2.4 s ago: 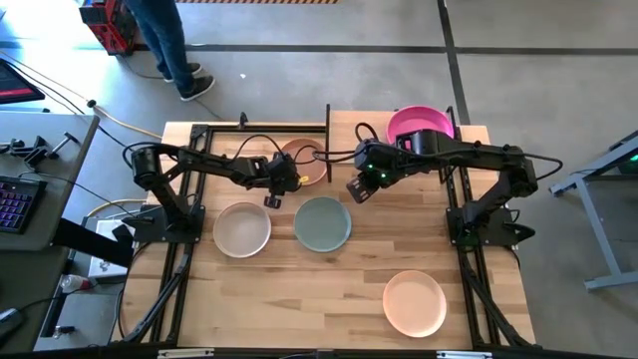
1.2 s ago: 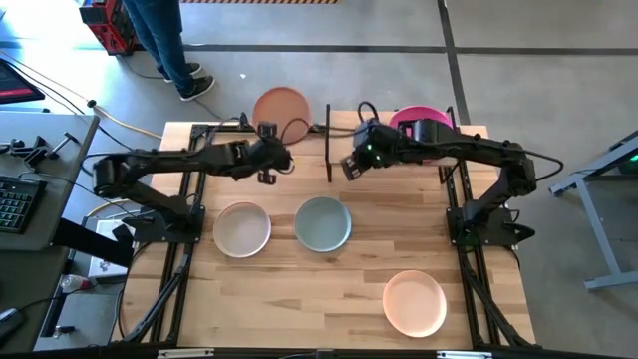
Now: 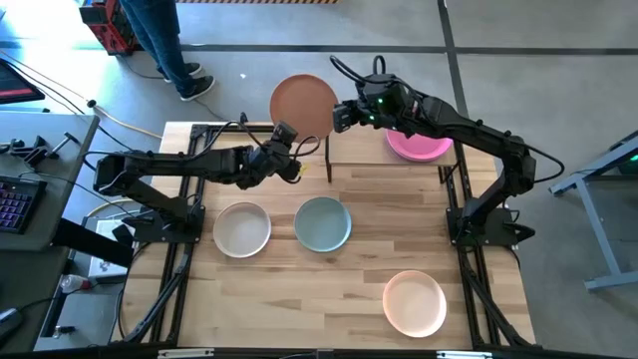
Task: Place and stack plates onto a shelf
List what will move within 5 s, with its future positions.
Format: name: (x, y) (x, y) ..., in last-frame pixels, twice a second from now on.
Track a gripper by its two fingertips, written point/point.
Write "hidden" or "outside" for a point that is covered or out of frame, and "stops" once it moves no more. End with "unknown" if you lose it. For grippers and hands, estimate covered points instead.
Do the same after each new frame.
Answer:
terracotta plate: (304, 108) (308, 109) (313, 116) (314, 115) (331, 104) (353, 105) (359, 116) (358, 124) (356, 132) stops
robot's left gripper: (291, 135)/(291, 135) (296, 137)/(296, 137) (299, 142)/(299, 142) (298, 139)/(297, 142) (294, 137)/(295, 144) (281, 126)/(286, 133) (275, 116)/(280, 122) (271, 111)/(276, 117) stops
robot's right gripper: (337, 106)/(342, 103) (337, 106)/(342, 103) (343, 108)/(343, 108) (344, 109)/(344, 109) (358, 94)/(358, 94) (385, 93)/(385, 93) (387, 110)/(387, 110) (382, 121)/(382, 121) (375, 123)/(375, 123) (376, 116)/(376, 116) (377, 117)/(380, 116)

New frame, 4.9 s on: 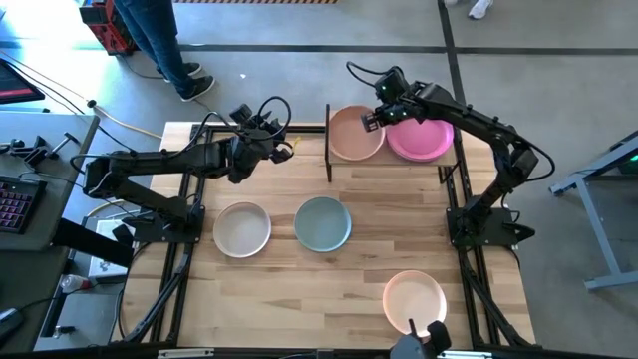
off-white plate: (242, 229) (242, 229) (242, 229) (242, 229) (242, 229) (242, 229) (243, 231) (247, 232) (259, 218) (270, 182) (289, 154)
robot's left gripper: (271, 111)/(276, 117) (270, 114)/(274, 120) (264, 157)/(269, 163) (257, 204)/(261, 209) (257, 226)/(262, 230) (259, 238)/(264, 243) (260, 244)/(264, 249) (265, 253)/(265, 253) (263, 244)/(263, 244) (266, 208)/(266, 208) (276, 178)/(276, 178)
robot's right gripper: (377, 117)/(378, 117) (370, 118)/(374, 116) (354, 127)/(358, 125) (344, 144)/(348, 142) (338, 166)/(342, 164) (337, 178)/(340, 175) (337, 181)/(341, 179) (339, 182)/(343, 179) (341, 173)/(344, 170) (336, 148)/(344, 143) (331, 134)/(338, 129)

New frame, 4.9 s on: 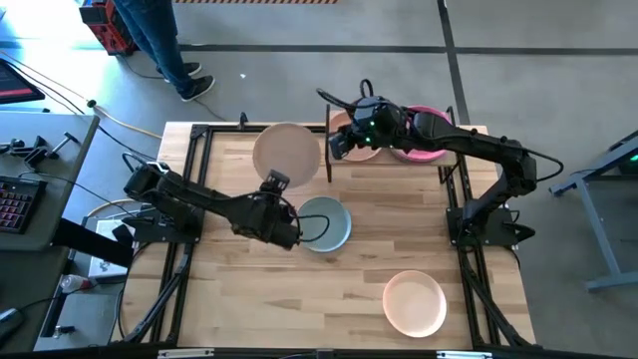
off-white plate: (287, 156) (299, 146) (303, 145) (305, 146) (315, 133) (327, 116) (349, 111) (360, 123) (358, 131) (356, 133) (356, 136)
robot's left gripper: (274, 182)/(274, 182) (287, 171)/(287, 171) (293, 172)/(293, 172) (293, 172)/(293, 172) (294, 173)/(292, 180) (290, 169)/(290, 178) (282, 156)/(283, 165) (273, 141)/(275, 149) (267, 131)/(270, 140) stops
robot's right gripper: (331, 134)/(338, 129) (330, 134)/(337, 128) (333, 131)/(334, 131) (334, 132)/(335, 132) (338, 127)/(338, 127) (352, 104)/(352, 104) (373, 94)/(373, 94) (385, 106)/(385, 106) (380, 113)/(380, 113) (377, 115)/(377, 115) (374, 113)/(379, 112)

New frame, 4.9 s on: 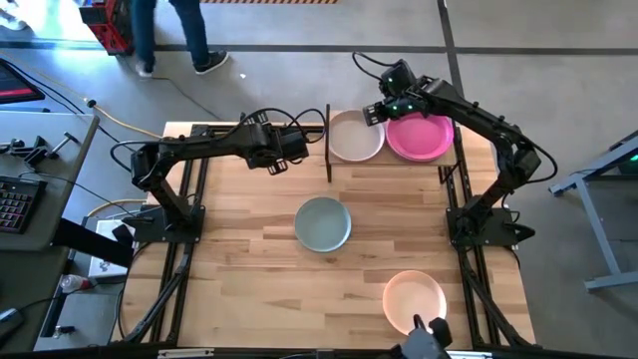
teal plate: (323, 224) (323, 224) (323, 224) (323, 224) (323, 224) (321, 227) (314, 238) (311, 231) (308, 197) (310, 179) (314, 174)
robot's left gripper: (267, 131)/(270, 139) (279, 160)/(282, 168) (284, 185)/(288, 192) (293, 201)/(297, 207) (294, 209)/(299, 215) (295, 215)/(300, 220) (298, 218)/(298, 219) (296, 207)/(296, 207) (285, 171)/(285, 171) (289, 158)/(289, 158) (291, 153)/(291, 153)
robot's right gripper: (374, 114)/(379, 112) (372, 114)/(377, 113) (358, 135)/(363, 133) (348, 161)/(352, 158) (346, 171)/(350, 169) (345, 172)/(350, 169) (345, 172)/(350, 169) (345, 172)/(349, 169) (336, 160)/(340, 156) stops

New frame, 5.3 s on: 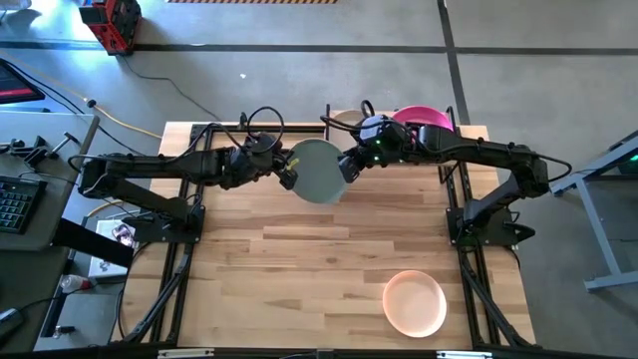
teal plate: (317, 171) (320, 168) (324, 168) (329, 153) (345, 127) (354, 125) (361, 130) (358, 134) stops
robot's left gripper: (292, 151)/(292, 151) (294, 150)/(295, 151) (298, 156)/(301, 160) (296, 136)/(301, 141) (293, 131)/(298, 136) (289, 123)/(294, 128) (283, 114)/(289, 118) stops
robot's right gripper: (339, 158)/(342, 155) (343, 155)/(344, 155) (346, 151)/(346, 151) (352, 136)/(352, 136) (368, 112)/(368, 112) (381, 109)/(381, 109) (383, 115)/(383, 115) (378, 120)/(378, 120) (378, 119)/(378, 119) (375, 122)/(375, 122) (381, 114)/(381, 114)

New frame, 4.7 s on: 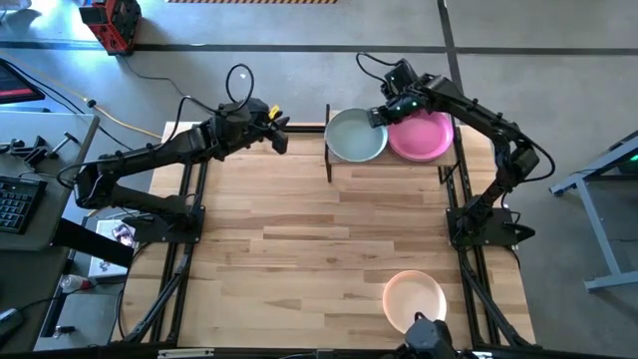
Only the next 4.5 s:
robot's right gripper: (377, 122)/(377, 122) (381, 116)/(381, 116) (378, 119)/(378, 119) (379, 121)/(379, 121) (379, 121)/(379, 121) (376, 122)/(382, 120) (382, 121)/(389, 118) (376, 175)/(384, 171) (372, 237)/(381, 233) (381, 276)/(390, 274)

